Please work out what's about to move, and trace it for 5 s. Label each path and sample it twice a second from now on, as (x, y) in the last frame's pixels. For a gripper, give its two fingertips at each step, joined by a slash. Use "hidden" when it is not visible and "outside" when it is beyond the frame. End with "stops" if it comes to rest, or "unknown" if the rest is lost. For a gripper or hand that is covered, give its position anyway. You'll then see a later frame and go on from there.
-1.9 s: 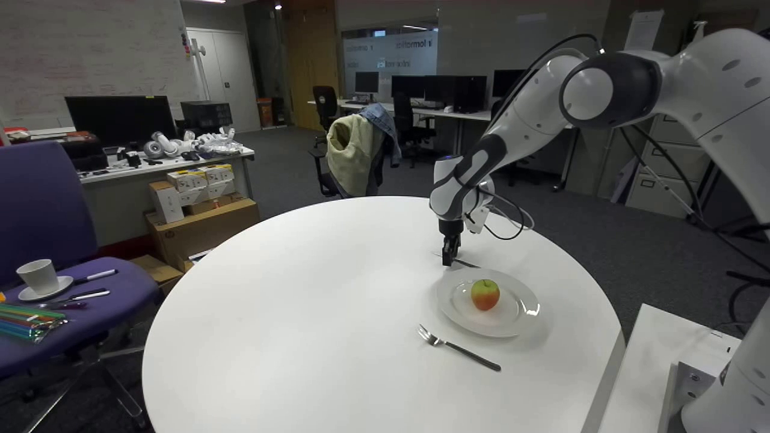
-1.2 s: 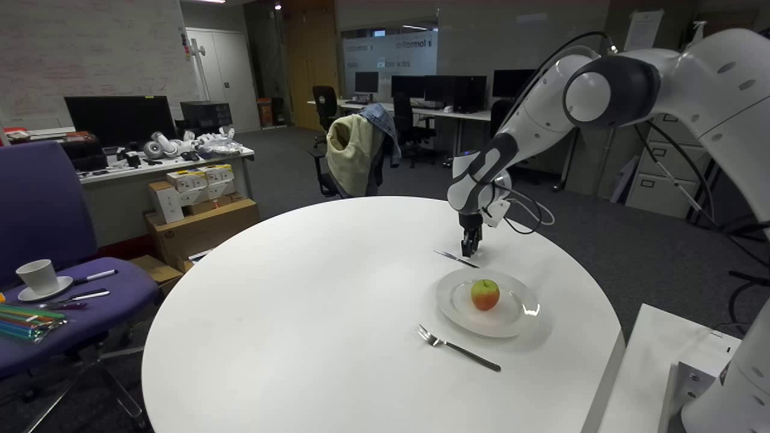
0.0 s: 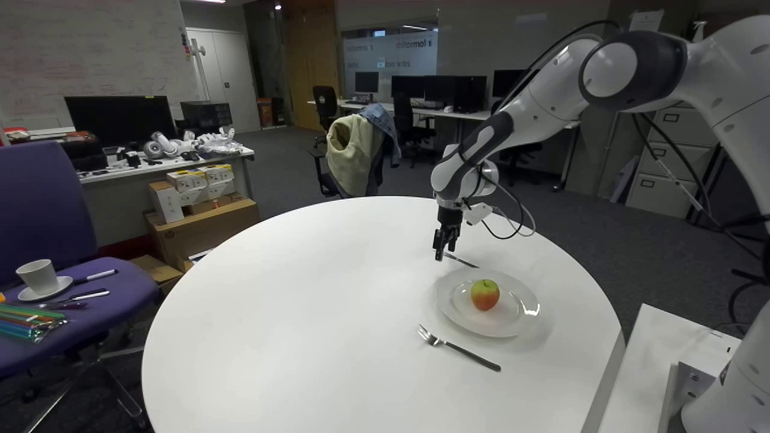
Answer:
gripper: (451, 251)/(440, 260) (460, 247)/(448, 257) (466, 239)/(454, 250) (469, 249)/(454, 260) (476, 256)/(459, 266) (483, 253)/(466, 263) (481, 253)/(464, 263) (476, 252)/(459, 262) (473, 257)/(458, 266) (466, 259)/(461, 262) (465, 259)/(463, 261)

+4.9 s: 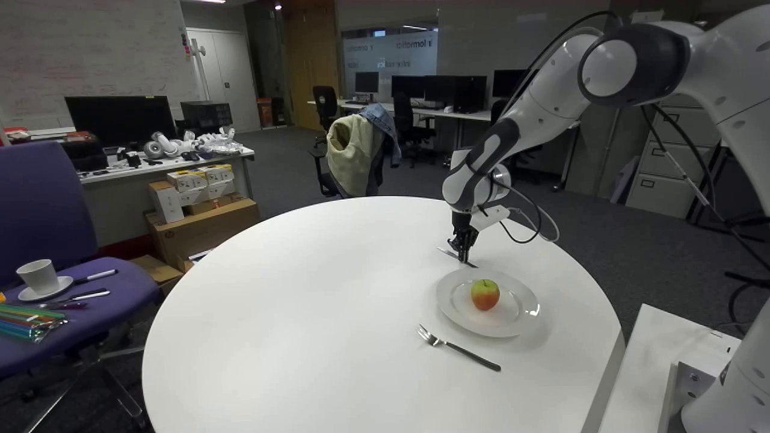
metal table knife: (461, 260) (473, 253) (488, 245) (504, 235) (511, 231) (511, 228) (512, 226) (510, 229) (506, 236) (502, 241) (493, 243)
gripper: (465, 259)/(463, 261) (474, 254)/(472, 255) (487, 243)/(485, 245) (507, 232)/(506, 235) (511, 227)/(511, 230) (512, 224)/(512, 227) (514, 220)/(514, 223) (511, 227)/(511, 229) (511, 232)/(511, 234) (507, 239)/(507, 240) (496, 241)/(495, 242)

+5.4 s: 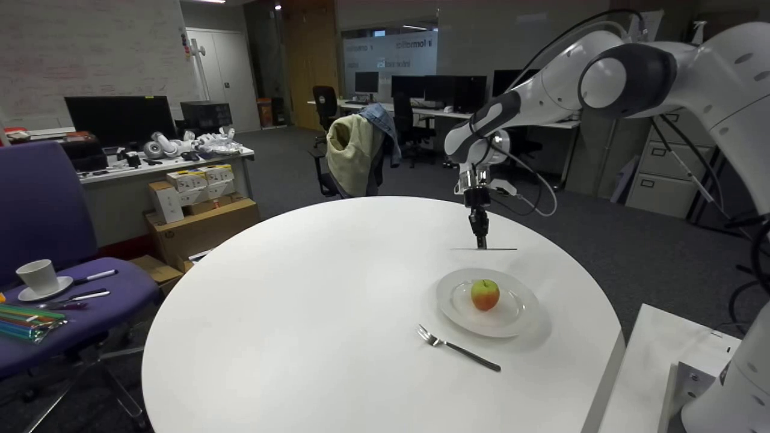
metal table knife: (482, 249) (467, 250) (453, 251) (451, 245) (448, 232) (443, 228) (438, 225) (434, 223) (433, 223) (437, 223) (442, 224)
gripper: (484, 250)/(483, 250) (462, 263)/(461, 262) (454, 253)/(453, 252) (453, 249)/(452, 247) (449, 233)/(448, 231) (445, 229)/(445, 228) (440, 224)/(440, 222) (433, 225)/(433, 224) (435, 227)/(434, 225) (437, 225)/(435, 225) (449, 221)/(447, 221)

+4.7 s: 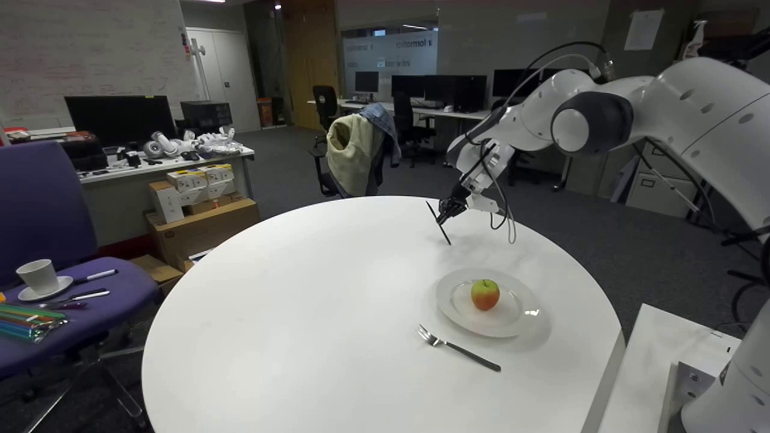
metal table knife: (439, 224) (444, 223) (450, 223) (455, 223) (458, 234) (462, 245) (466, 255) (479, 257) (492, 259) (500, 266) (502, 269)
gripper: (441, 224)/(439, 223) (459, 219)/(458, 220) (471, 213)/(469, 214) (454, 223)/(453, 225) (453, 240)/(452, 241) (461, 247)/(460, 248) (467, 255)/(466, 256) (481, 254)/(481, 255) (493, 258)/(492, 259) (501, 266)/(500, 267) (501, 266)/(501, 268)

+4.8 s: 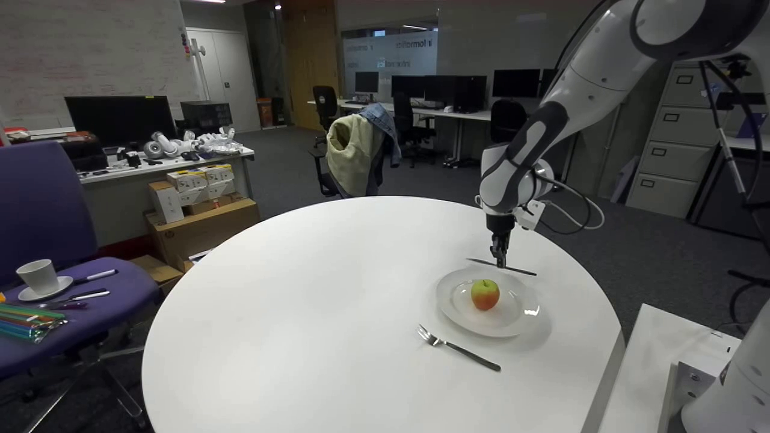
gripper: (502, 265)/(501, 267) (502, 270)/(502, 271) (505, 271)/(505, 273) (512, 269)/(511, 271) (509, 267)/(508, 268) (503, 268)/(502, 269) (507, 270)/(507, 272) (509, 272)/(508, 274) (510, 269)/(507, 276) (515, 248)/(506, 263) (499, 226)/(487, 238)

